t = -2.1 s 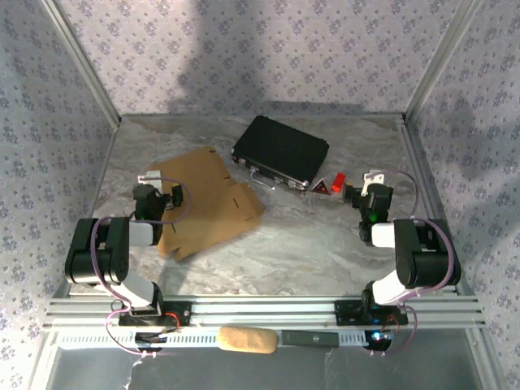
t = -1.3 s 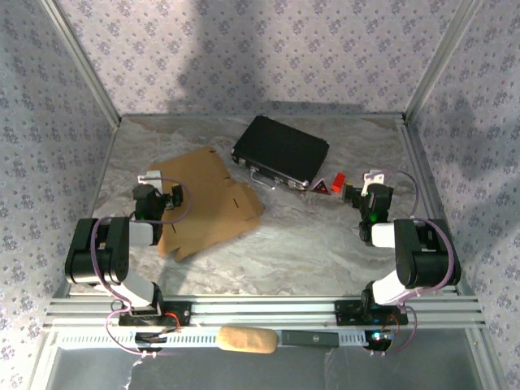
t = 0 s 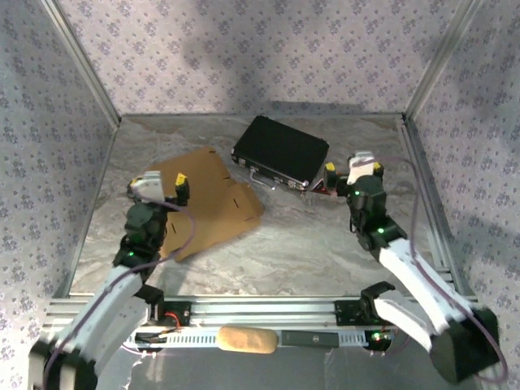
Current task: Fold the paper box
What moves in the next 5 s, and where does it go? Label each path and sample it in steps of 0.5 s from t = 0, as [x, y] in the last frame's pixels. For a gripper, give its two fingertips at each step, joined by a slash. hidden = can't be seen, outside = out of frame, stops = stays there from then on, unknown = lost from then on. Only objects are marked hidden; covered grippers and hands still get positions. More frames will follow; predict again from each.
brown cardboard box: [201, 203] [201, 203] [201, 203] [209, 195] [216, 186] [224, 178] [259, 173] [297, 169] [300, 171] [297, 172] [293, 175]
robot's left gripper: [145, 177]/[179, 175] [192, 201]/[219, 195] [199, 215]/[220, 213] [193, 217]/[214, 215] [194, 217]/[215, 216] [192, 209]/[212, 209] [182, 196]/[201, 194] [186, 195]/[209, 191] [220, 189]/[246, 203] [224, 176]/[250, 193] [247, 169]/[255, 175]
robot's right gripper: [334, 164]/[367, 164] [306, 203]/[332, 212] [240, 236]/[254, 245] [219, 232]/[227, 242] [220, 230]/[221, 232] [225, 190]/[225, 191] [268, 195]/[268, 195] [298, 172]/[298, 173] [306, 168]/[306, 169] [310, 167]/[310, 168] [310, 168]/[310, 169]

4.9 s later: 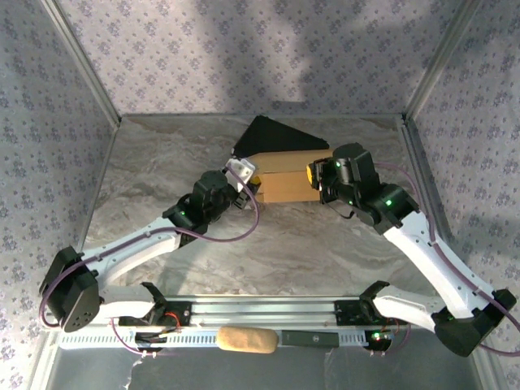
brown cardboard box: [293, 174] [290, 185] [275, 194] [275, 189] [276, 188] [276, 194] [272, 196] [271, 200] [270, 204] [269, 208] [275, 214]
robot's left gripper: [244, 168]/[257, 178] [241, 169]/[242, 169] [224, 178]/[225, 178] [222, 182]/[222, 182] [223, 184]/[224, 185] [225, 188]/[225, 188] [224, 190]/[224, 190] [226, 194]/[226, 194] [225, 198]/[226, 198] [225, 197]/[225, 197] [213, 192]/[227, 196]
robot's right gripper: [310, 169]/[310, 169] [315, 144]/[319, 169] [300, 151]/[308, 176] [281, 150]/[289, 173] [276, 142]/[283, 164] [277, 133]/[284, 155] [279, 143]/[280, 149] [286, 152]/[287, 156] [278, 151]/[281, 163] [278, 157]/[281, 167] [283, 167]/[283, 167]

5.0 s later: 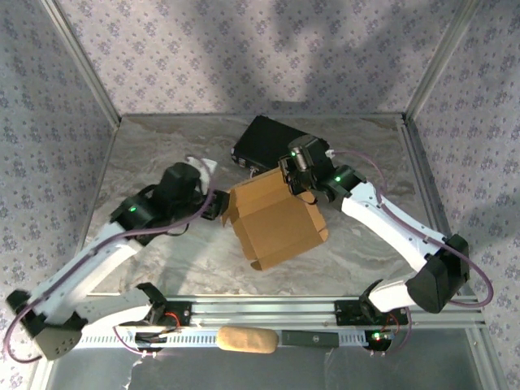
brown cardboard box: [275, 214] [275, 216] [275, 216] [276, 213] [276, 211] [273, 208] [267, 205] [271, 208] [275, 213] stops
robot's left gripper: [212, 191]/[226, 196] [226, 178]/[228, 179] [222, 187]/[223, 187] [228, 191]/[235, 195] [231, 186]/[242, 193] [219, 186]/[243, 199] [200, 182]/[215, 188] [214, 186]/[231, 195] [220, 170]/[234, 179] [223, 178]/[238, 189] [233, 176]/[247, 188]
robot's right gripper: [283, 167]/[283, 167] [284, 168]/[285, 168] [284, 167]/[285, 167] [283, 166]/[284, 167] [284, 165]/[284, 166] [290, 156]/[290, 157] [289, 158]/[289, 158] [287, 158]/[287, 159] stops

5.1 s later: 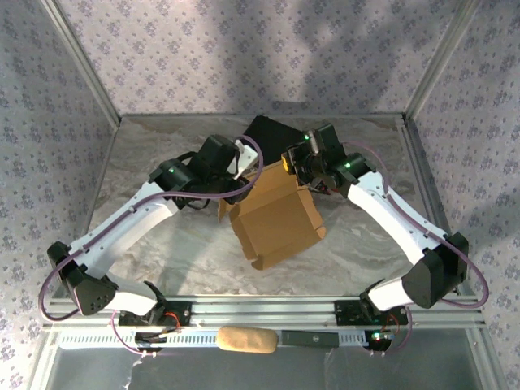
brown cardboard box: [273, 214] [279, 216] [284, 219] [290, 221] [308, 227] [314, 230] [316, 231] [317, 233] [319, 232] [320, 229] [319, 227]
robot's left gripper: [235, 176]/[247, 186] [229, 175]/[248, 189] [187, 197]/[203, 199] [194, 207]/[207, 208] [203, 205]/[214, 206] [214, 209]/[223, 211] [225, 211]/[232, 214] [244, 210]/[250, 213] [263, 211]/[268, 216] [265, 210]/[271, 216] [268, 211]/[275, 217]
robot's right gripper: [284, 161]/[284, 161] [284, 162]/[284, 162] [277, 181]/[277, 181] [302, 181]/[302, 181] [327, 190]/[327, 191] [326, 191]/[326, 191] [325, 191]/[325, 191] [325, 191]/[325, 192] [326, 191]/[326, 192] [322, 186]/[322, 187] [320, 185]/[320, 186]

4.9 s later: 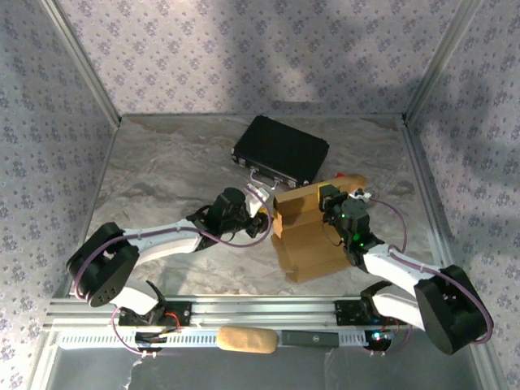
robot's left gripper: [266, 211]/[273, 217] [270, 213]/[276, 220] [271, 212]/[279, 220] [272, 212]/[280, 218] [270, 210]/[278, 215] [271, 208]/[278, 212] [271, 204]/[275, 206] [271, 204]/[272, 204] stops

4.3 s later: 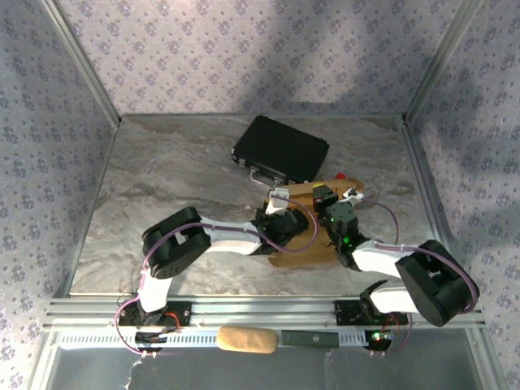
brown cardboard box: [312, 223] [311, 223] [310, 223] [310, 223] [308, 225] [309, 225] [308, 226] [297, 222] [266, 205] [263, 209] [259, 212]
robot's left gripper: [271, 202]/[272, 202] [271, 199]/[272, 199] [269, 200]/[270, 201] [267, 202]/[268, 202] [266, 205]/[284, 210] [263, 206]/[279, 210] [262, 209]/[269, 210] [253, 204]/[254, 204] [221, 189]/[222, 189] [210, 195]/[211, 195] [210, 195]/[211, 195]
robot's right gripper: [315, 186]/[315, 186] [316, 186]/[316, 186] [314, 186]/[314, 186] [312, 187]/[313, 187] [310, 188]/[310, 189] [310, 189]/[310, 189] [310, 189]/[310, 189] [317, 186]/[322, 205] [318, 149]/[331, 162] [287, 153]/[302, 162] [283, 166]/[297, 175]

